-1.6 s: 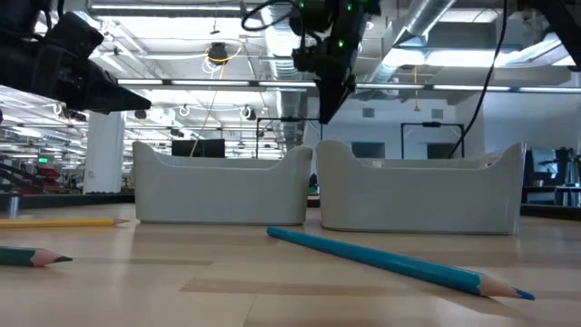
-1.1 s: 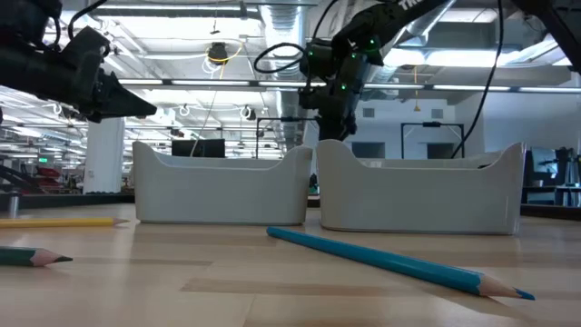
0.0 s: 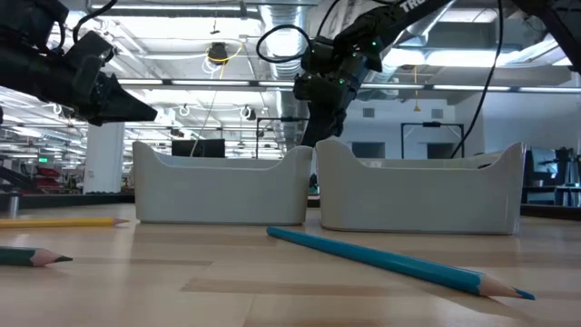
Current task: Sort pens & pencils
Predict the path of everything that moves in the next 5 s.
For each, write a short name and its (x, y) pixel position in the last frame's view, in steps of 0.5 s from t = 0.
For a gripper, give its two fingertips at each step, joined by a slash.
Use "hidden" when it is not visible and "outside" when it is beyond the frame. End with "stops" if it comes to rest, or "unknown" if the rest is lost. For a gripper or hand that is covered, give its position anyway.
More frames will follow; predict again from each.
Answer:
robot's left gripper: (154, 117)/(155, 115) (154, 118)/(155, 114) (154, 118)/(155, 115) (154, 116)/(156, 112) (160, 98)/(163, 95) (166, 102)/(170, 99) (163, 106)/(168, 104) (172, 96)/(176, 93) (189, 97)/(193, 94) (197, 114)/(201, 113) (208, 143)/(213, 144)
robot's right gripper: (303, 146)/(305, 150) (325, 151)/(324, 160) (334, 134)/(332, 146) (336, 122)/(338, 130) (327, 121)/(329, 129) stops

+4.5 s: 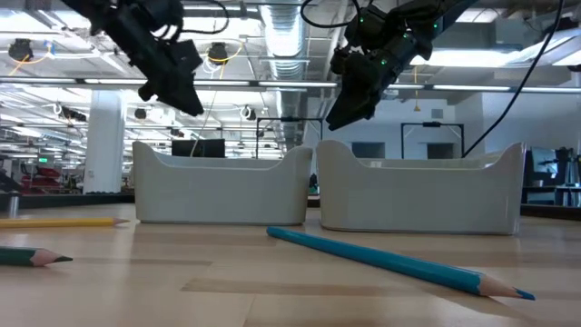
robot's left gripper: (197, 114)/(201, 113) (208, 143)/(213, 144) (210, 164)/(213, 166) (216, 164)/(219, 165) (206, 163)/(210, 166) (207, 166)/(212, 167) (209, 187)/(212, 188) (208, 193)/(212, 195) (205, 209)/(209, 211) stops

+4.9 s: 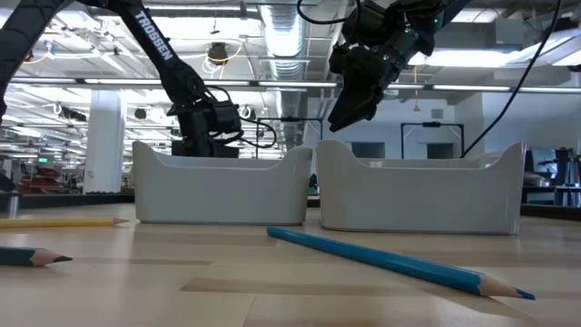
clear pen with black grip: hidden hidden hidden hidden hidden (243, 159) (266, 127) (273, 106) (280, 91) (281, 85) (281, 84)
robot's left gripper: (208, 207)/(211, 208) (209, 208)/(209, 208) (208, 208)/(209, 208) (208, 208)/(209, 208) (210, 199)/(210, 200) (234, 157)/(234, 156) (248, 133)/(247, 132) (253, 116)/(252, 113) (260, 102)/(258, 99) (261, 95)/(260, 92) (262, 95)/(260, 92)
robot's right gripper: (329, 121)/(330, 131) (329, 121)/(330, 131) (329, 121)/(331, 131) (329, 121)/(331, 131) (330, 121)/(331, 131) (327, 118)/(329, 128) (304, 67)/(306, 81) (306, 51)/(315, 73) (307, 47)/(313, 72) (302, 58)/(307, 84) (302, 55)/(306, 80)

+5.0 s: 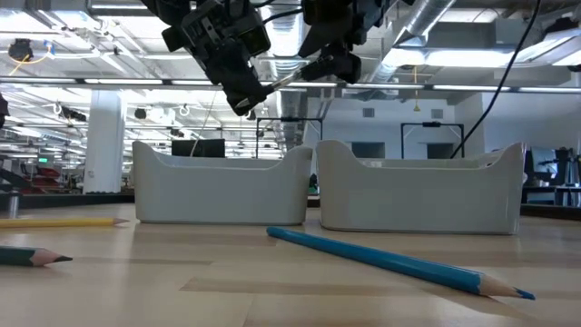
clear pen with black grip: (281, 84) (290, 64) (286, 72) (287, 73) (288, 75) (303, 83) (332, 101) (366, 116) (385, 114) (385, 98) hidden
robot's left gripper: (262, 95)/(260, 92) (270, 76)/(268, 73) (264, 85)/(262, 82) (264, 89)/(263, 85) (266, 88)/(264, 84) (257, 104)/(251, 92) (248, 109)/(241, 97) (248, 113)/(242, 102) (249, 115)/(244, 105) (248, 117)/(244, 108) (245, 119)/(242, 109)
robot's right gripper: (302, 55)/(306, 80) (303, 61)/(305, 74) (302, 62)/(304, 72) (304, 65)/(305, 73) (305, 65)/(306, 73) (321, 75)/(322, 82) (357, 85)/(359, 92) (395, 114)/(399, 119) (389, 112)/(393, 118) (410, 98)/(414, 106) (420, 118)/(426, 128)

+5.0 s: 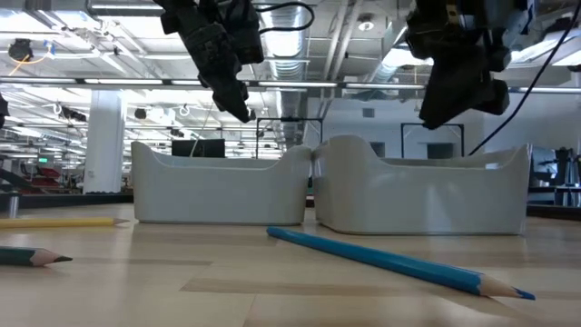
robot's left gripper: (245, 119)/(242, 109) (238, 118)/(234, 109) (216, 75)/(211, 63) (182, 96)/(180, 85) (152, 116)/(150, 103) (116, 107)/(111, 92) (82, 144)/(74, 135) (51, 155)/(40, 147) (7, 196)/outside outside outside
robot's right gripper: (420, 118)/(426, 128) (401, 119)/(406, 127) (374, 84)/(374, 93) (345, 77)/(346, 83) (343, 82)/(345, 88) (341, 101)/(343, 105) (344, 110)/(346, 112) (345, 113)/(348, 115) (344, 111)/(347, 114) stops

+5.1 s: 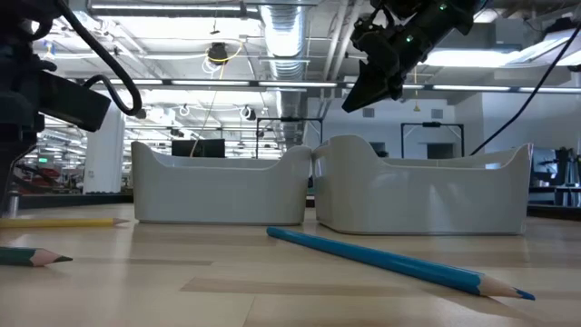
yellow pencil: (60, 222) (60, 222) (60, 222) (60, 222) (60, 222) (60, 221) (60, 221) (67, 194) (85, 128) (132, 112) (187, 109)
white plastic bin: (221, 187) (221, 187) (221, 187) (221, 187) (221, 187) (221, 187) (221, 187) (224, 187) (232, 188) stops
white plastic bin: (420, 191) (420, 191) (420, 191) (420, 191) (420, 191) (420, 191) (420, 191) (424, 191) (435, 192) stops
robot's left gripper: outside outside outside outside outside outside outside (15, 198)/(15, 198) (76, 119)/(76, 119) (178, 97)/(178, 97) (219, 89)/(219, 89)
robot's right gripper: (343, 109)/(345, 111) (343, 108)/(345, 111) (343, 108)/(345, 111) (343, 108)/(345, 111) (343, 108)/(345, 111) (343, 108)/(345, 111) (343, 108)/(345, 111) (343, 109)/(345, 111) (338, 97)/(340, 100) (334, 89)/(337, 92) (334, 89)/(337, 92)

